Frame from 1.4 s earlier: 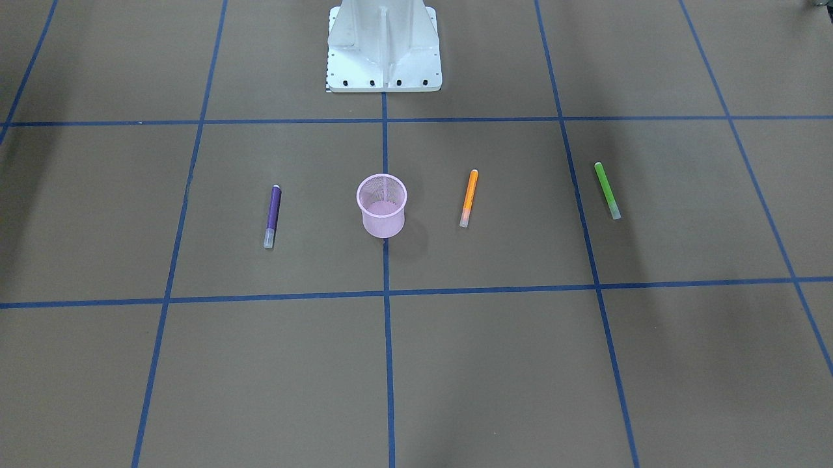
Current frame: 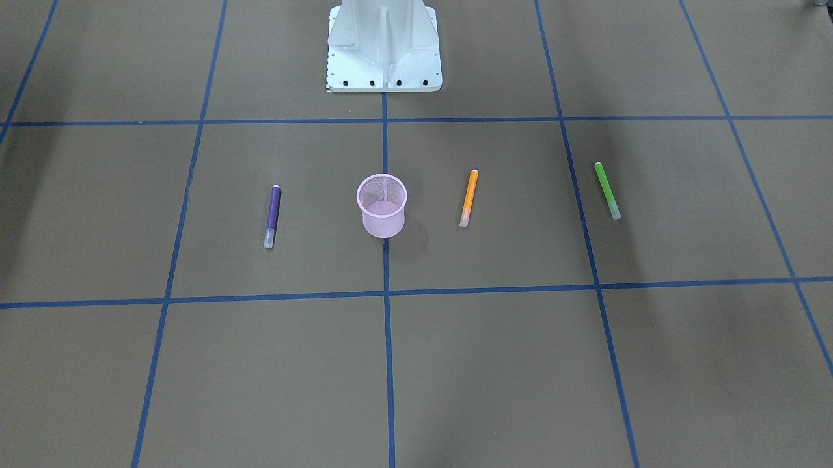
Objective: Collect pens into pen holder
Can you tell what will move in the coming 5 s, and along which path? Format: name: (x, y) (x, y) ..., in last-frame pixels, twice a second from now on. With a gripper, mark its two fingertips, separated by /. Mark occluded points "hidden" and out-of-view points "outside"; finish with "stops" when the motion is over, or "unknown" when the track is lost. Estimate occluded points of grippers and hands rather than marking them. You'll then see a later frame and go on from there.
robot's left gripper: outside outside outside outside outside outside/(783, 203) (736, 200)/(689, 203) (654, 199)/(612, 206) (634, 211)/(595, 216) stops

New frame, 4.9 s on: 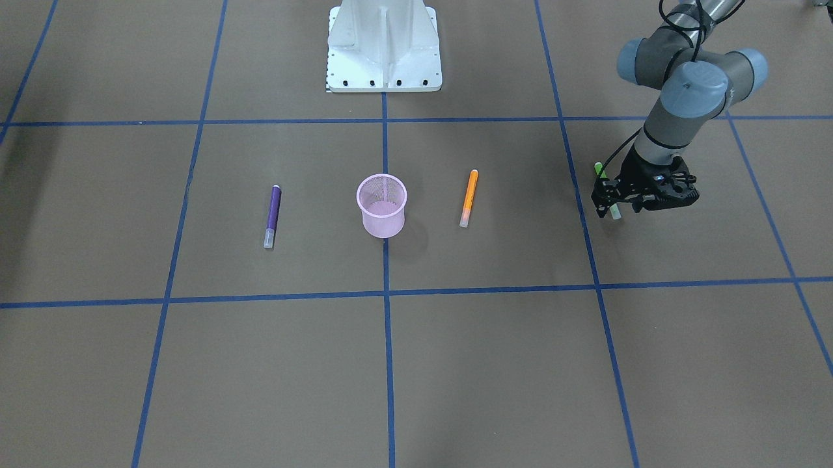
green pen: (607, 190) (607, 190) (607, 190) (607, 190) (607, 190) (607, 190) (607, 190) (606, 188) (605, 177) (596, 173) (578, 186)
robot's left gripper: (633, 211)/(599, 215) (630, 213)/(601, 217) (628, 212)/(601, 216) (624, 210)/(599, 213) (625, 208)/(600, 212) (622, 208)/(600, 211) (620, 209)/(601, 211) (616, 209)/(605, 211) (617, 200)/(610, 200) (606, 191)/(598, 191) (574, 202)/(565, 200)

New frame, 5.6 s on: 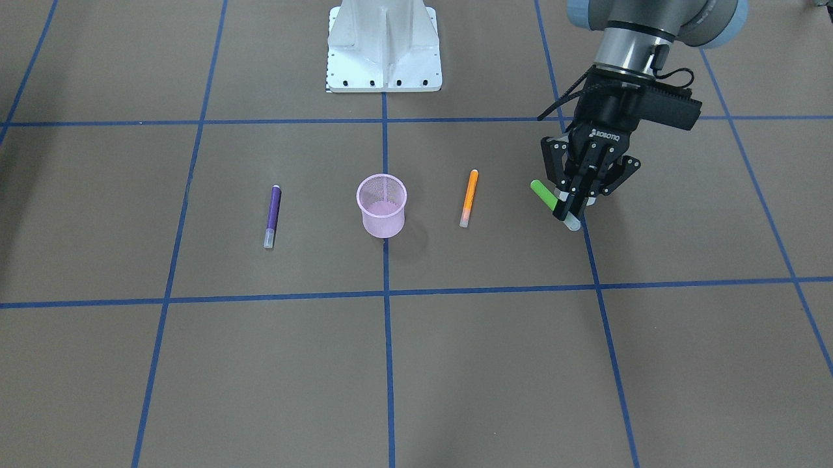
green pen: (556, 205) (529, 201) (502, 197) (482, 194) (480, 197) (481, 200) stops
robot's left gripper: (571, 223)/(561, 221) (518, 214)/(507, 212) (499, 209)/(489, 207) (495, 210)/(484, 208) (494, 213)/(484, 210) (494, 216)/(484, 214) stops

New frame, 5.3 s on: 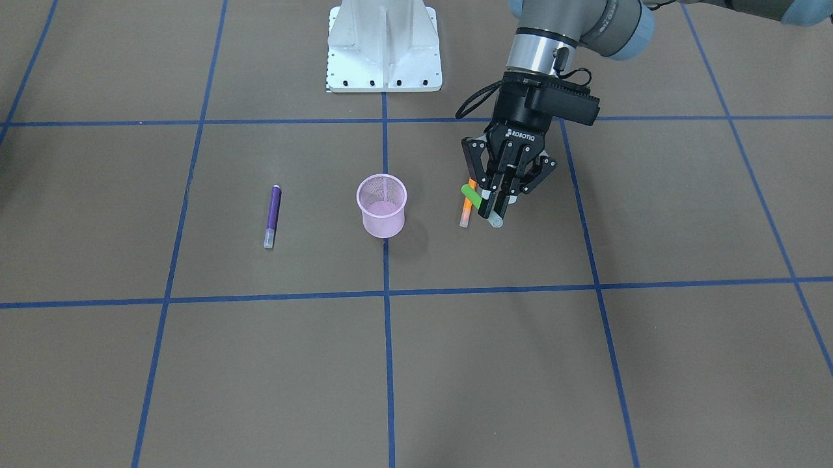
green pen: (482, 205) (460, 204) (426, 206) (393, 207) (383, 208) stops
robot's left gripper: (495, 221)/(484, 219) (470, 214)/(459, 212) (412, 220)/(402, 218) (394, 223)/(384, 221) (387, 215)/(378, 213) (391, 220)/(381, 218) (390, 221)/(379, 218) (406, 211)/(356, 198) (429, 214)/(377, 202) (465, 209)/(416, 199) (487, 208)/(442, 196)
robot's right gripper: outside outside outside outside outside outside outside outside outside outside (142, 253)/(131, 262)

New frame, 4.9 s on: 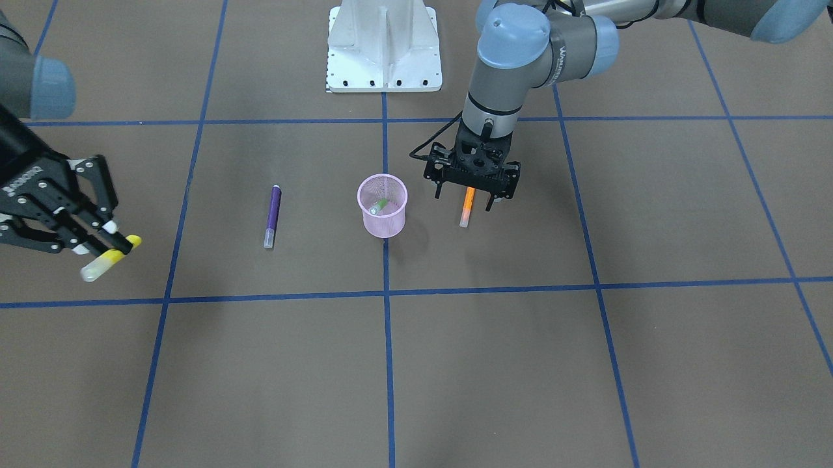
orange pen: (469, 198) (469, 198) (469, 198) (469, 198) (469, 198) (468, 197) (468, 196) (467, 195) (470, 195) (503, 208) (533, 220)
yellow pen: (111, 257) (161, 244) (211, 230) (260, 217) (264, 214) (268, 211) (270, 210) (271, 209) (275, 209) (305, 214) (333, 218)
robot's left gripper: (483, 209)/(436, 197) (497, 213)/(454, 204) (498, 221)/(459, 213) (490, 217)/(453, 209) (484, 213)/(453, 206) (479, 212)/(455, 206) (474, 210)/(457, 207) (466, 208)/(458, 207) (466, 204)/(458, 202) (489, 209)/(480, 207) (541, 233)/(531, 231)
robot's right gripper: (108, 258)/(96, 266) (224, 237)/(214, 245) (253, 224)/(244, 233) (272, 216)/(264, 225) (276, 211)/(268, 220) (281, 209)/(272, 218) (284, 208)/(275, 217) (284, 208)/(276, 216) (288, 206)/(279, 215) (297, 204)/(288, 213) (351, 220)/(342, 228)

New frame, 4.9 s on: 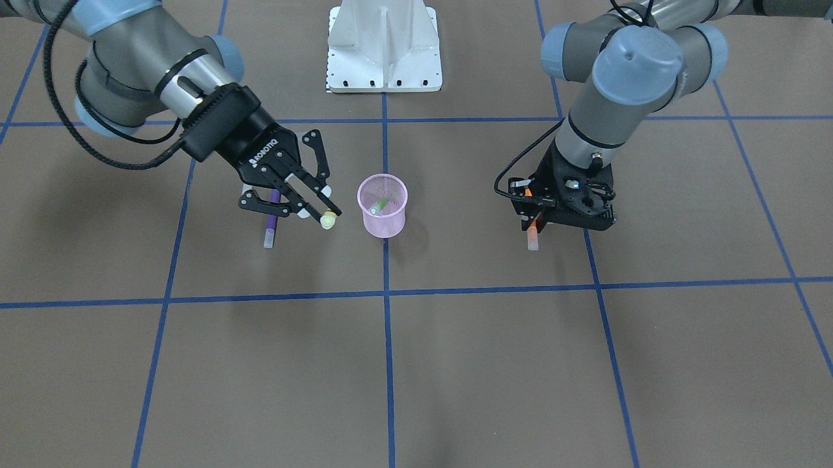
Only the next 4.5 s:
orange pen: (530, 218) (544, 226) (558, 233) (568, 238) (567, 241) (566, 242) (565, 242) (564, 242) (542, 244) (519, 246)
yellow pen: (328, 218) (352, 216) (377, 213) (394, 209) (393, 204) (391, 202) (388, 205) stops
robot's left gripper: (530, 228)/(521, 226) (562, 243)/(552, 241) (571, 249)/(560, 247) (570, 250)/(560, 248) (569, 250)/(559, 249) (569, 252)/(559, 250) (568, 252)/(558, 250) (564, 251)/(554, 249) (559, 250)/(548, 248) (514, 254)/(503, 252)
robot's right gripper: (334, 215)/(325, 223) (401, 219)/(393, 227) (402, 214)/(396, 221) (405, 206)/(399, 213) (401, 201)/(395, 209) (402, 196)/(396, 203) (407, 187)/(395, 203) (413, 161)/(382, 203) (396, 174)/(358, 215) (346, 215)/(300, 251)

